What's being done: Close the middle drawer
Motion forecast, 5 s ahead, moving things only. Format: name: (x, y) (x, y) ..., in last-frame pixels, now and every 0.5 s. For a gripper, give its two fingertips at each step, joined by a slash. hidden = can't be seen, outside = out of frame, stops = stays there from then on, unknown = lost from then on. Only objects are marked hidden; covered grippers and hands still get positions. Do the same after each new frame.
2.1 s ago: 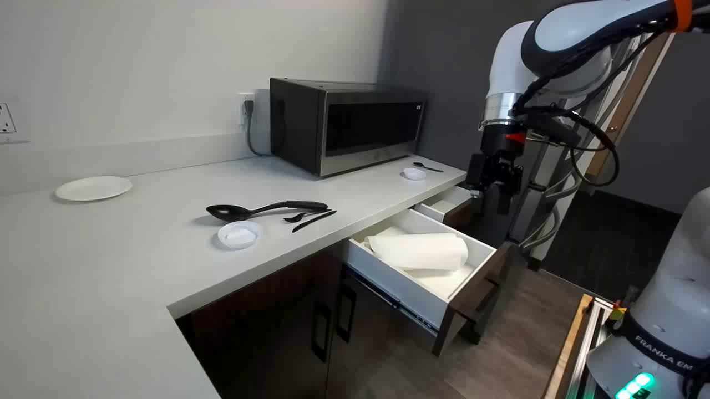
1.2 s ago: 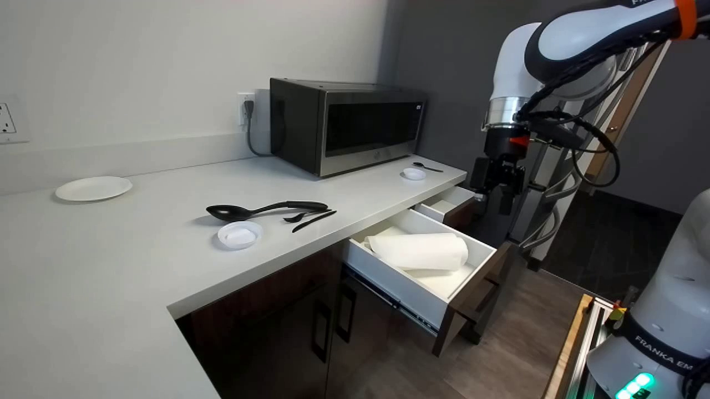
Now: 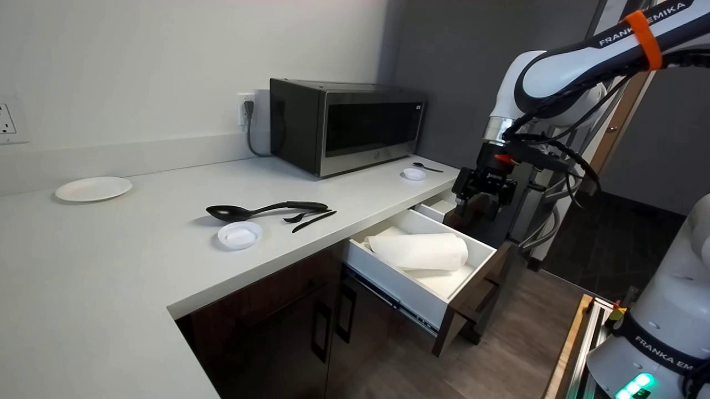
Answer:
gripper: (488, 221)/(460, 217) (488, 220)/(460, 216) (488, 220)/(460, 216) (505, 204)/(484, 214) (512, 202)/(494, 213) (512, 203)/(495, 214) (536, 220)/(525, 233) (541, 223)/(531, 236) (531, 230)/(521, 243) (531, 255)/(524, 271) (514, 268)/(509, 285)

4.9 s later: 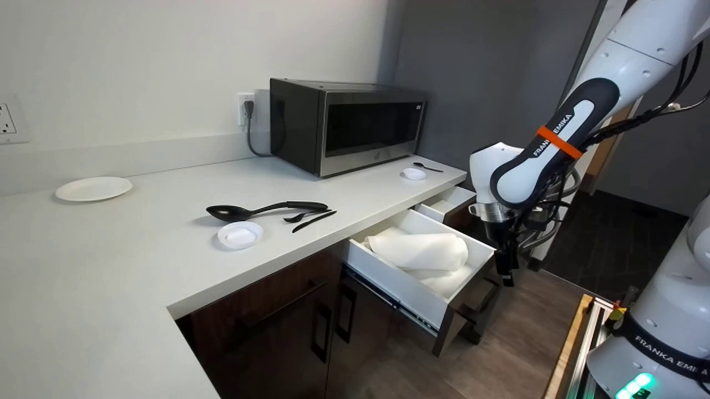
dark wood drawer with white interior: (426, 273) (418, 269) (410, 265) (401, 259) (391, 251) (388, 249) stops
gripper: (514, 268)/(510, 285) (500, 260)/(496, 277) (481, 252)/(477, 269) (456, 245)/(448, 264) (424, 238)/(411, 254) (435, 254)/(423, 272) (468, 259)/(462, 280) (462, 248)/(453, 266) (437, 238)/(424, 250) (423, 233)/(408, 243) (416, 248)/(402, 260)

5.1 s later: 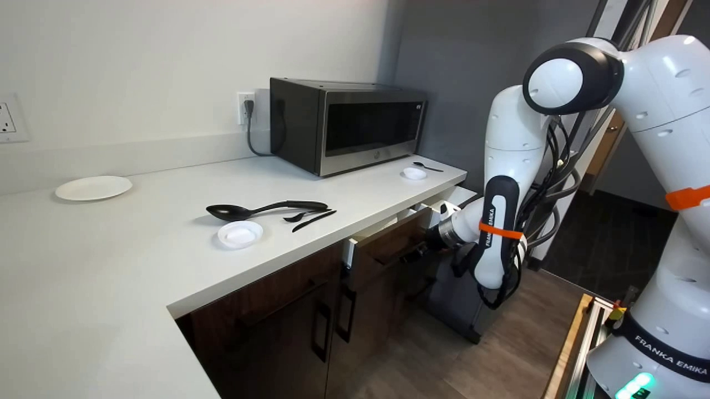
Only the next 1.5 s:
gripper: (415, 249)/(401, 261) (406, 250)/(392, 263) (397, 245)/(383, 256) (400, 250)/(386, 263)

